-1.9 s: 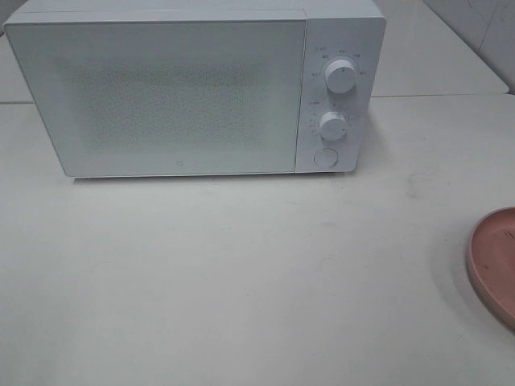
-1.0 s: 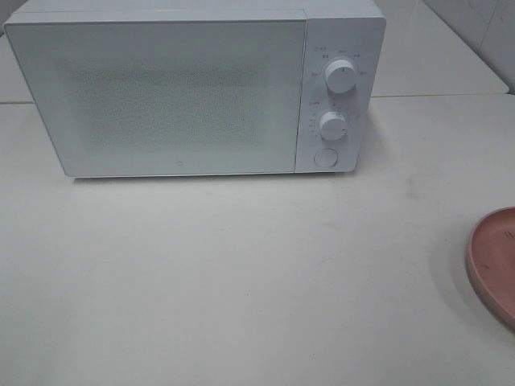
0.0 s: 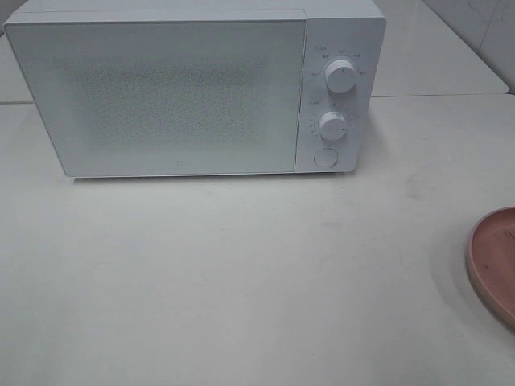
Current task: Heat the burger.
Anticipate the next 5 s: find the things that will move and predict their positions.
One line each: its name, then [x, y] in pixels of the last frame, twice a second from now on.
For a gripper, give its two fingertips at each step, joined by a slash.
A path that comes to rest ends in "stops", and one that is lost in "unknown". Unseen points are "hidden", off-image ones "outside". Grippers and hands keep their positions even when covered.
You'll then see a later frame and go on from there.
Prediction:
black robot gripper: outside outside [475, 83]/[481, 80] [433, 104]/[439, 101] [386, 111]/[392, 109] [357, 128]/[363, 127] [340, 151]/[346, 150] [363, 152]/[367, 155] [362, 173]/[362, 179] [353, 177]/[353, 182] [344, 180]/[344, 186]

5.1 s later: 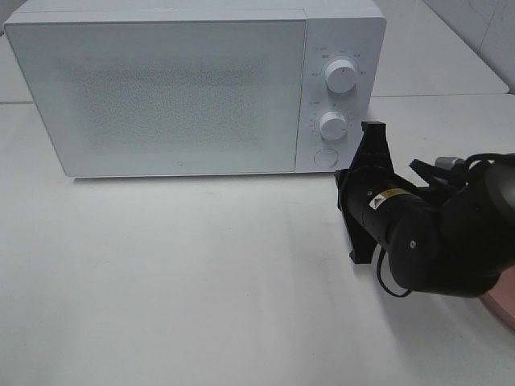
white microwave door: [167, 98] [167, 98] [166, 99] [165, 105] [164, 110] [157, 120] [124, 147] [92, 175] [72, 191] stops
black robot gripper: [341, 173]/[341, 179] [330, 158]/[330, 164] [324, 156]/[324, 161] [323, 155]/[323, 161] [323, 154]/[323, 160] [322, 154]/[322, 159] [325, 155]/[325, 160] [327, 156]/[327, 161] [328, 161]/[328, 166] [323, 190]/[321, 196] [348, 226]/[348, 230]

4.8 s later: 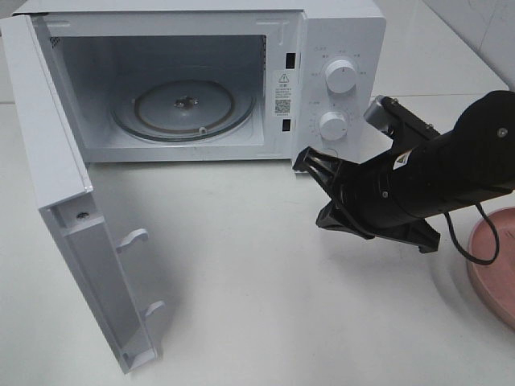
black robot gripper: [323, 216]/[320, 221] [385, 241]/[390, 244] [434, 251]/[456, 247] [459, 257]/[498, 247] [463, 273]/[513, 259] [446, 285]/[513, 269] [436, 294]/[508, 277] [458, 295]/[493, 286] [472, 294]/[489, 287] [480, 286]/[493, 278] [489, 275]/[500, 268]

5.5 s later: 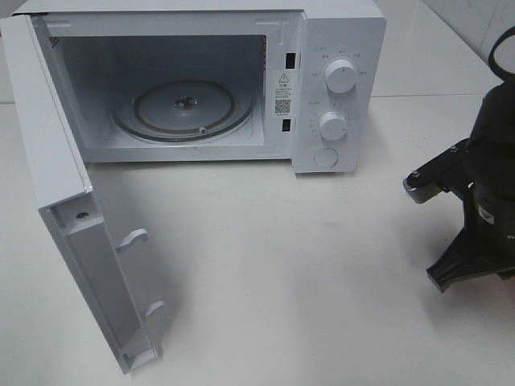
pink plate: hidden [513, 229] [491, 229] [457, 229] [417, 223] [362, 214] [315, 200] [295, 188] [287, 187] [263, 182] [241, 170]
burger: hidden hidden hidden [435, 193] [403, 184] [338, 174] [289, 161] [265, 151] [253, 155] [231, 152] [212, 141]
black robot gripper: [497, 265]/[505, 257] [501, 270]/[507, 261] [487, 271]/[491, 261] [467, 272]/[470, 261] [436, 269]/[439, 258] [394, 259]/[397, 248] [360, 239]/[363, 228] [345, 219]/[349, 209] [344, 211]/[348, 201] [330, 199]/[334, 188] [307, 184]/[311, 174]

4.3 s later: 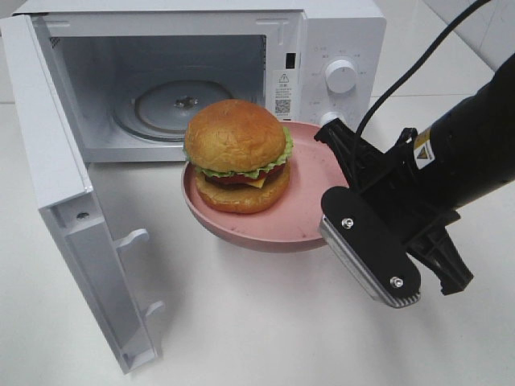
pink plate: [270, 186] [249, 174] [227, 162] [209, 148] [194, 131] [180, 113] [176, 110] [176, 104] [174, 99] [176, 101] [179, 104]
burger: [237, 156] [218, 145] [199, 133] [183, 120] [171, 102] [160, 84] [157, 83] [157, 78] [156, 72] [157, 74] [158, 79]
black robot gripper: [338, 203]/[342, 193] [315, 189]/[319, 179] [292, 174]/[296, 165] [270, 157]/[274, 149] [248, 139]/[252, 130] [226, 120]/[229, 112] [219, 116]/[222, 108] [212, 111]/[215, 103] [206, 108]/[208, 100] [206, 120]/[207, 98] [209, 135]/[207, 97]

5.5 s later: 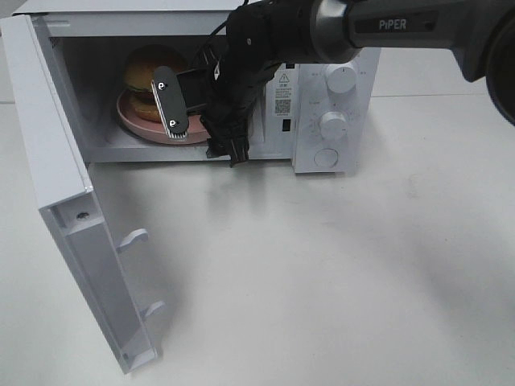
black robot gripper: [212, 150]/[207, 95] [220, 153]/[220, 92] [238, 158]/[239, 89] [274, 175]/[284, 118] [334, 212]/[362, 191] [394, 248]/[441, 264] [465, 292]/[513, 310] outside outside outside outside

